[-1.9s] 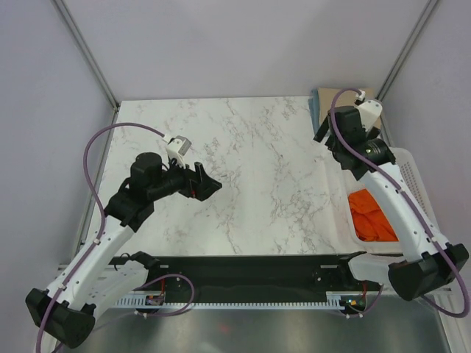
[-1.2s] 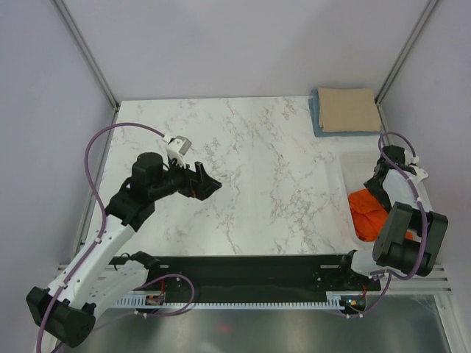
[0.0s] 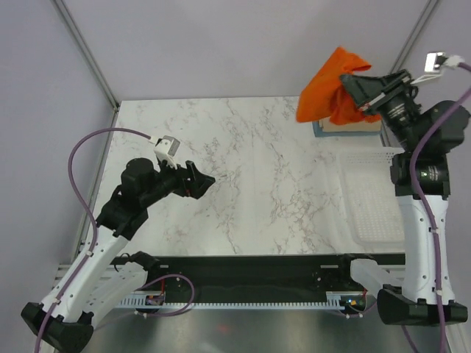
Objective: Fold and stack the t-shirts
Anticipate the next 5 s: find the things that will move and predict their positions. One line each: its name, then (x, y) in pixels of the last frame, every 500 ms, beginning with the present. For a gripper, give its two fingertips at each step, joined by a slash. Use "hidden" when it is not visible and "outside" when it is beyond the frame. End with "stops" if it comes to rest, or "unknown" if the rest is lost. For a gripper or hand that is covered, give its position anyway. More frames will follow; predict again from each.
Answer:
orange t-shirt: (337, 90) (254, 187) (255, 187) (255, 187) (255, 187) (260, 184) (261, 189) (252, 207) (250, 203) stops
robot's left gripper: (194, 172)/(214, 178) (195, 183)/(214, 187) (206, 201)/(223, 201) (213, 210)/(231, 208) (219, 208)/(226, 207) (226, 208)/(226, 208) (224, 166)/(224, 166) (204, 168)/(204, 168) (196, 167)/(207, 164) (207, 200)/(218, 200) (209, 196)/(220, 196)
robot's right gripper: (340, 77)/(340, 77) (273, 159)/(273, 159) (282, 154)/(291, 157) (290, 204)/(299, 206) (277, 202)/(287, 204) (280, 207)/(281, 207) (310, 163)/(310, 163) (306, 173)/(306, 173) (290, 153)/(298, 155) (287, 209)/(295, 213) (286, 223)/(293, 227)

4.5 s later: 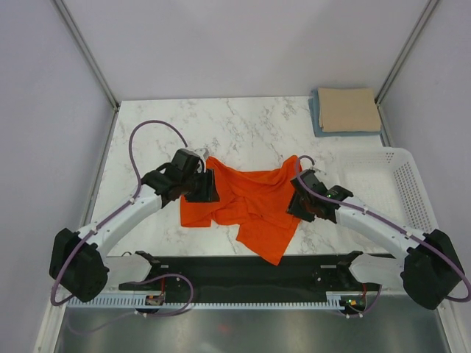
robot's left gripper: (207, 199)/(219, 199) (209, 196)/(220, 196) (210, 197)/(221, 197) (216, 199)/(227, 200) (218, 200)/(229, 201) (218, 201)/(229, 202) (218, 201)/(230, 202) (227, 194)/(237, 196) (231, 197)/(232, 197) (217, 171)/(217, 171) (179, 177)/(179, 177)
robot's right gripper: (287, 212)/(295, 216) (285, 224)/(293, 228) (288, 225)/(288, 225) (285, 219)/(286, 219) (284, 218)/(287, 219) (283, 216)/(286, 217) (283, 215)/(283, 215) (286, 210)/(286, 210) (287, 209)/(287, 209) (315, 191)/(315, 191) (334, 179)/(334, 179)

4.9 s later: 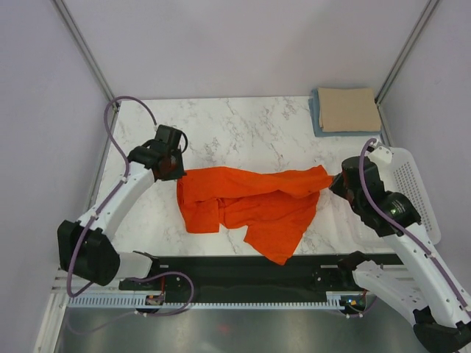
robot's left gripper: (179, 176)/(179, 176) (170, 175)/(180, 173) (175, 203)/(181, 200) (176, 204)/(181, 200) (173, 205)/(178, 201) (174, 206)/(179, 203) (175, 205)/(178, 202) stops
robot's right gripper: (334, 178)/(334, 178) (326, 183)/(326, 183) (318, 186)/(318, 186) stops

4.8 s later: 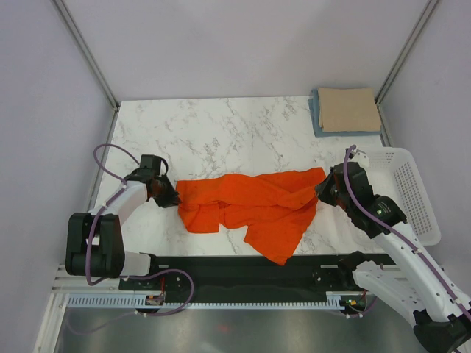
orange t-shirt: (254, 207) (254, 207) (254, 207) (254, 207) (254, 207) (254, 207) (254, 207) (254, 207) (251, 203) (274, 172) (344, 211)
robot's left gripper: (178, 202)/(180, 201) (180, 202)/(180, 202) (179, 198)/(182, 197) (176, 199)/(180, 197) (174, 203)/(179, 199) (175, 205)/(180, 203) (178, 204)/(178, 204) (180, 205)/(180, 205) (179, 179)/(179, 179) (133, 100)/(133, 100) (86, 137)/(86, 137)
robot's right gripper: (315, 188)/(315, 188) (315, 188)/(315, 188) (316, 188)/(316, 188) (316, 188)/(316, 188) (316, 188)/(316, 188) (316, 188)/(316, 188) (316, 188)/(316, 188) (316, 188)/(316, 188) (321, 174)/(321, 174) (382, 102)/(382, 102) outside

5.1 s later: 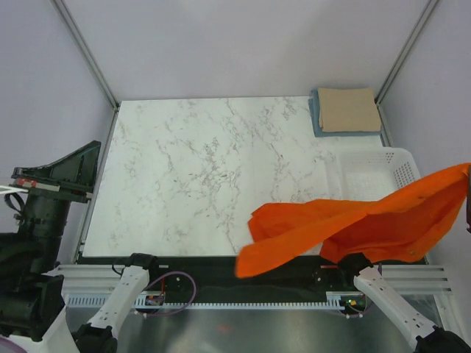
orange t-shirt: (364, 223) (339, 218) (338, 216) (338, 216) (338, 216) (340, 216) (320, 204) (273, 193) stops
robot's left gripper: (98, 136)/(98, 136) (194, 197)/(200, 194) (258, 205)/(266, 205) (281, 202)/(290, 204) (287, 201)/(295, 204) (294, 210)/(294, 210) (245, 169)/(245, 169) (226, 131)/(226, 131) (209, 156)/(217, 156) (227, 211)/(235, 211) (233, 219)/(240, 219)
robot's right gripper: outside (354, 148)/(354, 148) (353, 142)/(353, 142) (358, 145)/(358, 145) (364, 147)/(364, 147) (363, 146)/(363, 146) (351, 140)/(351, 140) (326, 142)/(326, 142) (321, 139)/(321, 139) (327, 138)/(327, 138) (327, 141)/(327, 141)

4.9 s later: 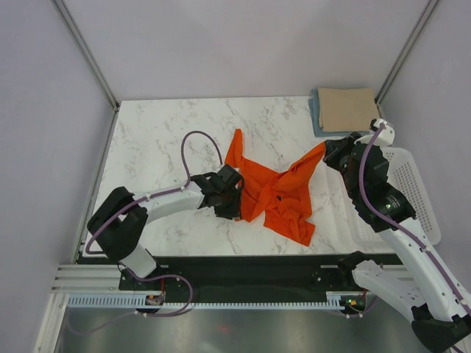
orange t-shirt: (271, 191) (271, 191) (278, 184) (257, 162) (245, 165) (248, 187) (238, 120) (236, 84) (237, 160) (234, 169) (235, 163)
robot's left gripper: (233, 217)/(241, 217) (235, 219)/(236, 219) (222, 197)/(222, 197) (165, 109)/(165, 109) (107, 127)/(107, 127) (129, 111)/(129, 111) (145, 68)/(145, 68) (146, 98)/(146, 98) (158, 190)/(158, 190) (155, 204)/(155, 204) (149, 190)/(149, 190)
robot's right gripper: (327, 141)/(327, 141) (326, 141)/(326, 141) (329, 137)/(329, 137) (354, 94)/(354, 94) (452, 151)/(452, 151) (363, 78)/(363, 78) (310, 30)/(310, 30) (331, 69)/(331, 69) (312, 190)/(312, 190) (309, 205)/(309, 205) (305, 164)/(305, 164)

